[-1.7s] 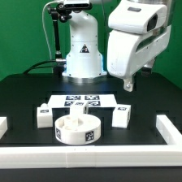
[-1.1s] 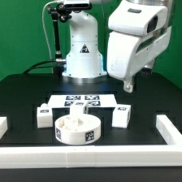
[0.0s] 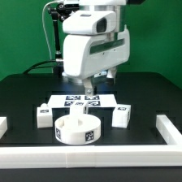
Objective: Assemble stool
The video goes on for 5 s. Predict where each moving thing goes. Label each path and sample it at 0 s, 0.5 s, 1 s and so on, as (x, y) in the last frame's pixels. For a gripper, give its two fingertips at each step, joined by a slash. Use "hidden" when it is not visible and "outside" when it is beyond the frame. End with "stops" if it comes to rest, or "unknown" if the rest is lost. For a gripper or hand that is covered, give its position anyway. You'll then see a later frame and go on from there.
round white stool seat: (78, 129) (78, 129) (78, 129) (78, 129) (78, 129) (77, 130) (86, 132) (103, 135) (123, 138) (134, 139) (138, 138)
gripper: (92, 95)/(107, 87) (81, 113)/(96, 104) (81, 123)/(96, 113) (81, 126)/(96, 116) (83, 127)/(93, 120) (88, 123)/(88, 123) (89, 123)/(89, 123) (113, 129)/(114, 128) (133, 132)/(134, 132) (145, 133)/(146, 132) (148, 134)/(150, 131)

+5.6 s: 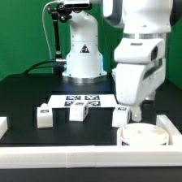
gripper: (140, 121)/(149, 111) (116, 108)/(128, 99) (109, 110)/(124, 102) (105, 107)/(132, 103) (107, 107)/(137, 104) (106, 110)/(134, 110) (102, 108)/(130, 109) (101, 108)/(128, 109) (103, 107)/(131, 105) (105, 108)/(133, 107) (108, 117)/(135, 116)

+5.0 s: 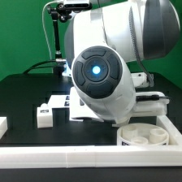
gripper: (108, 117)/(135, 116) (109, 120)/(136, 118) (109, 120)/(137, 118) (116, 107)/(140, 104) (132, 102)/(133, 102) (135, 94)/(135, 94) (135, 90)/(136, 90) (121, 102)/(143, 98) (115, 102)/(145, 96) (108, 109)/(135, 103) (107, 110)/(134, 104)

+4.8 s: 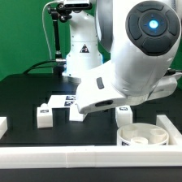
white stool leg: (124, 115) (124, 115) (124, 115) (124, 115) (123, 115) (124, 112) (128, 96) (130, 96) (133, 97) (135, 98) (139, 100)
gripper: (107, 110)/(134, 104) (111, 110)/(138, 108) (111, 114)/(139, 111) (109, 122)/(136, 120) (116, 123)/(130, 121) (117, 120)/(131, 118) (122, 95)/(138, 93) (123, 100)/(139, 98) (128, 88)/(145, 86) (129, 89)/(146, 87) (131, 88)/(149, 86)

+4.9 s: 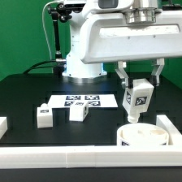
round white stool seat: (143, 138) (143, 138) (143, 138) (143, 138) (143, 138) (142, 138) (141, 138) (141, 138) (138, 138) stops
white stool leg: (138, 100) (144, 103) (144, 114) (145, 118) (146, 122) (146, 123) (145, 123) (145, 123) (142, 123) stops
gripper: (131, 88)/(149, 86) (138, 89)/(157, 87) (137, 103)/(156, 101) (139, 107)/(157, 104) (140, 111)/(158, 109) (140, 112)/(159, 110) (140, 111)/(158, 110) (139, 111)/(157, 110) (137, 111)/(155, 109) stops

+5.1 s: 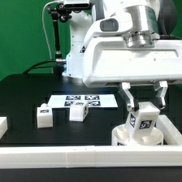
round white stool seat: (137, 138) (135, 138) (133, 137) (132, 137) stops
white stool leg: (142, 123) (139, 123) (137, 123) (135, 124) (134, 124) (133, 124) stops
gripper: (137, 110)/(155, 109) (137, 109)/(155, 108) (129, 111)/(147, 110) (129, 111)/(147, 110) (127, 106)/(159, 105) (125, 100)/(161, 98) (120, 100)/(156, 98) (125, 99)/(160, 95) (120, 102)/(154, 98) (118, 102)/(153, 98) (114, 108)/(149, 103)

